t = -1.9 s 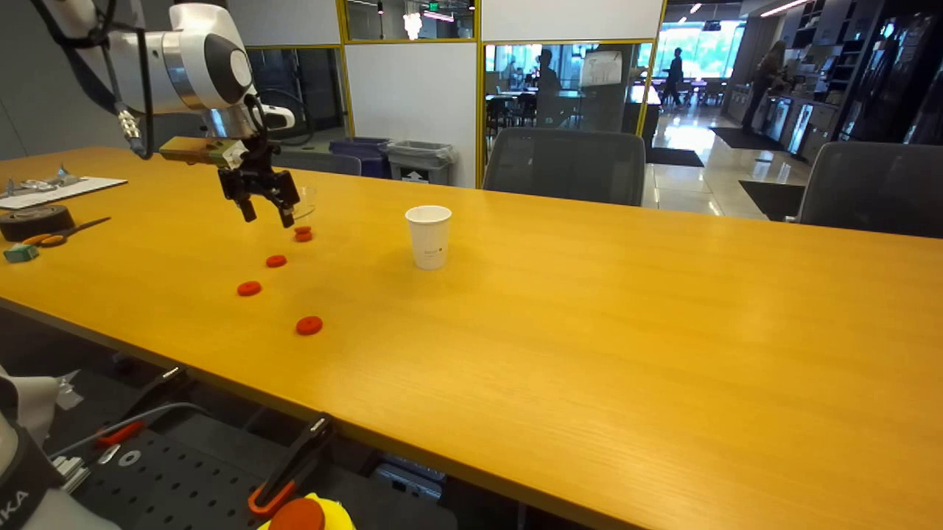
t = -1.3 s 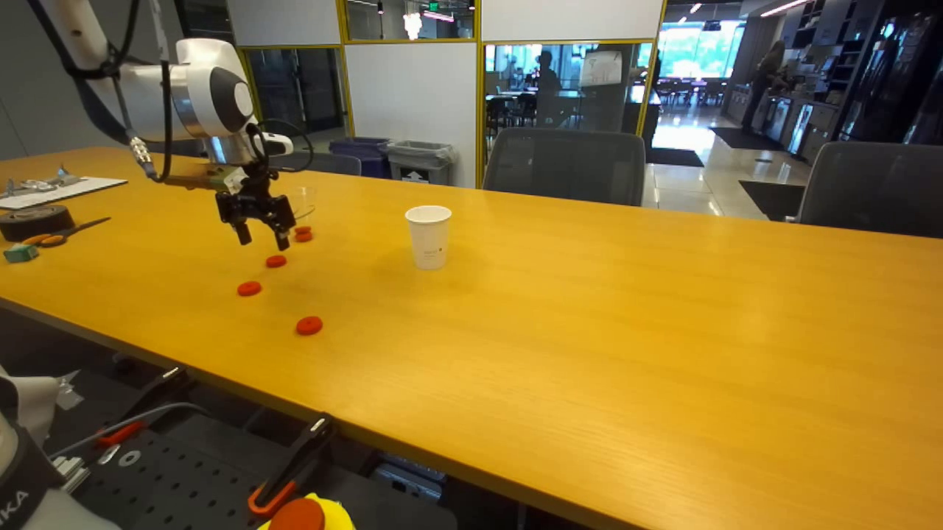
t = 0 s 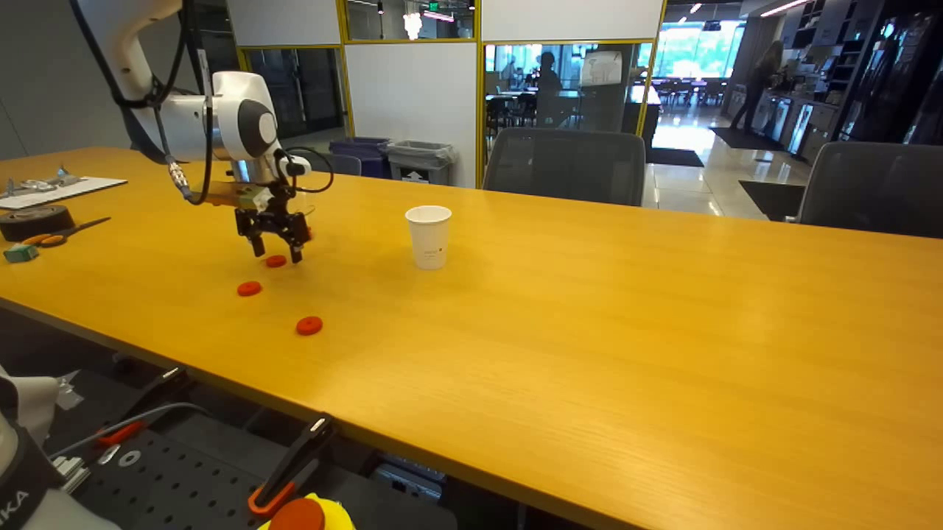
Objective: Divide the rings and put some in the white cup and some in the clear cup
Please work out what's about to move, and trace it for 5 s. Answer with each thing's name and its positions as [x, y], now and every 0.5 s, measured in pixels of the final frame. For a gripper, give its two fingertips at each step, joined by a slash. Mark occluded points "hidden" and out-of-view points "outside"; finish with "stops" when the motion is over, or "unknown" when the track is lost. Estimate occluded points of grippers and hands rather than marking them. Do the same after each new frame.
red ring: [276, 261] [276, 261] [276, 261] [278, 262] [290, 237] [300, 185] [283, 179] [282, 179] [293, 196] [302, 225] [304, 231]
gripper: [297, 260]/[262, 255] [299, 262]/[265, 256] [298, 263]/[266, 258] [291, 262]/[276, 260] [302, 239]/[287, 237] [313, 184]/[298, 184] [294, 178]/[278, 177] [295, 179]/[280, 179] [302, 183]/[285, 182] [312, 176]/[278, 176] [300, 167]/[267, 167]

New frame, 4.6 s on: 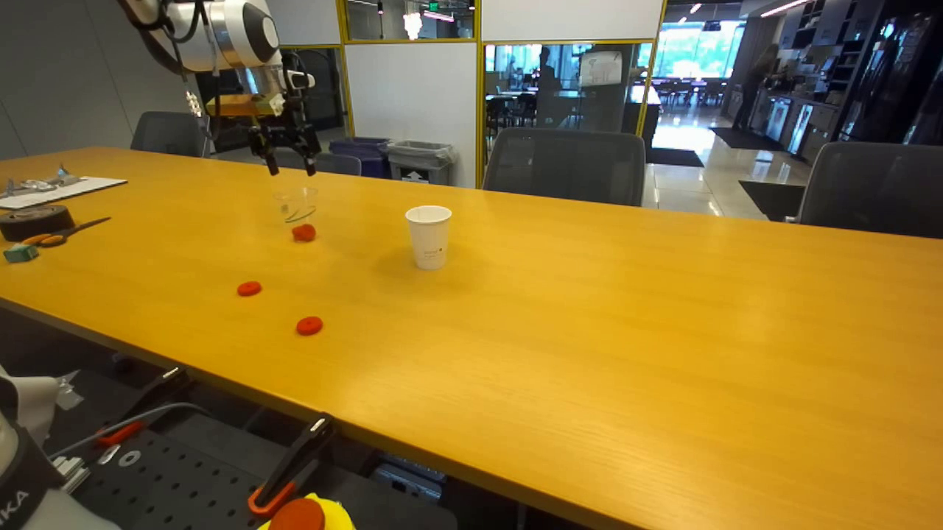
gripper: [312, 174]/[278, 174] [294, 169]/[261, 169] [273, 207]/[242, 203] [273, 246]/[242, 237] [263, 270]/[233, 259] [258, 284]/[228, 272] [258, 292]/[228, 279] [259, 293]/[230, 279] [262, 295]/[233, 280] [261, 296]/[242, 286] [263, 289]/[250, 282]

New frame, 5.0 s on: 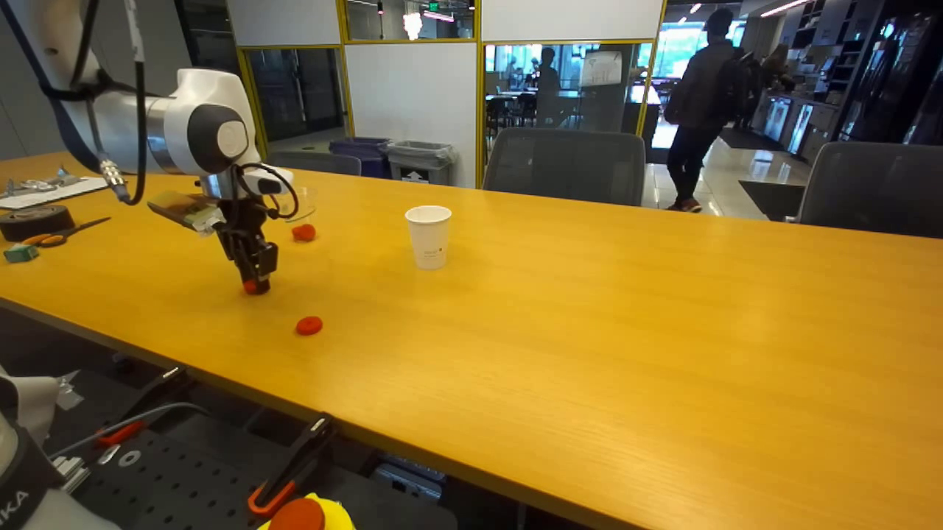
red ring: [255, 286] [288, 222] [295, 171] [292, 174] [297, 176] [294, 184] [298, 208] [304, 228] [304, 228] [304, 228] hidden
gripper: [263, 289]/[250, 282] [299, 222]/[284, 218] [306, 172]/[292, 171] [303, 174]/[288, 173] [308, 178]/[293, 177] [305, 184]/[289, 183] [306, 182]/[278, 180] [318, 167]/[284, 166] [334, 174]/[300, 172] [334, 221]/[299, 217] [335, 267]/[299, 257]

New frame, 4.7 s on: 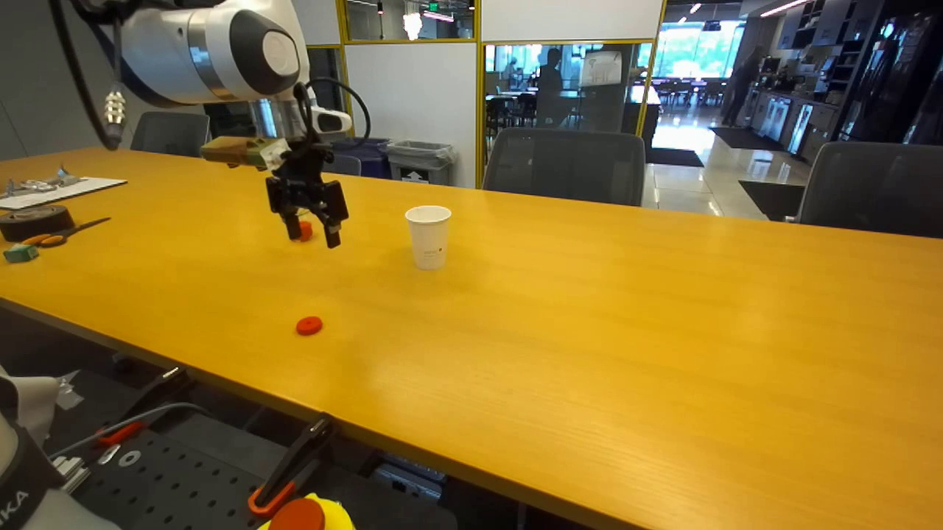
red ring: [309, 325] [309, 325] [309, 325] [309, 325] [309, 325] [308, 325] [308, 325] [307, 285] [307, 244] [304, 214] [299, 190]
gripper: [334, 246]/[298, 239] [336, 280]/[300, 268] [332, 299]/[297, 284] [330, 319]/[296, 302] [330, 328]/[297, 310] [329, 333]/[296, 314] [324, 333]/[302, 320] [322, 328]/[307, 319] [325, 267]/[309, 261] [316, 194]/[300, 192] [319, 173]/[303, 172]

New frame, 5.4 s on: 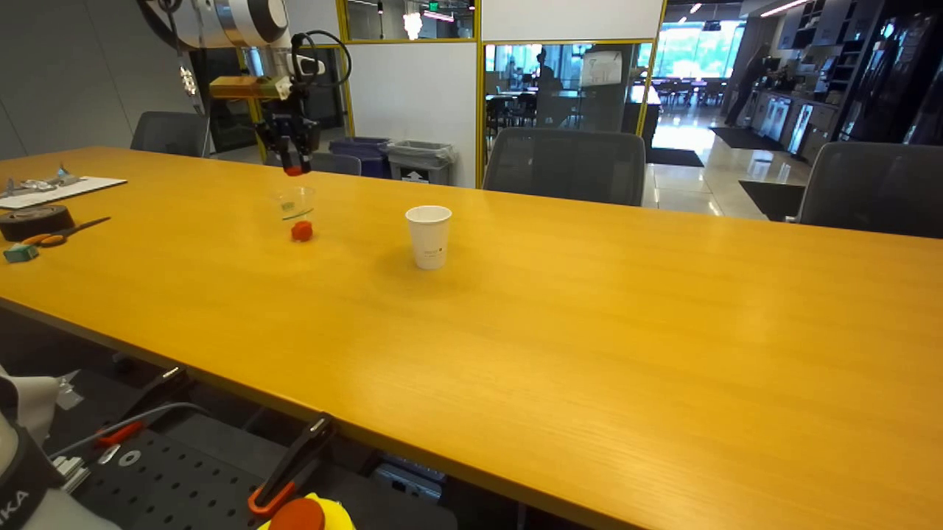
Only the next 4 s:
red ring: [295, 171] [287, 175] [289, 183] [300, 220] stops
gripper: [308, 172]/[292, 171] [298, 175]/[282, 175] [300, 181]/[284, 181] [310, 177]/[275, 176] [317, 154]/[280, 154] [320, 141]/[276, 144] [302, 139]/[247, 144] [277, 117]/[222, 119] [258, 105]/[203, 108]

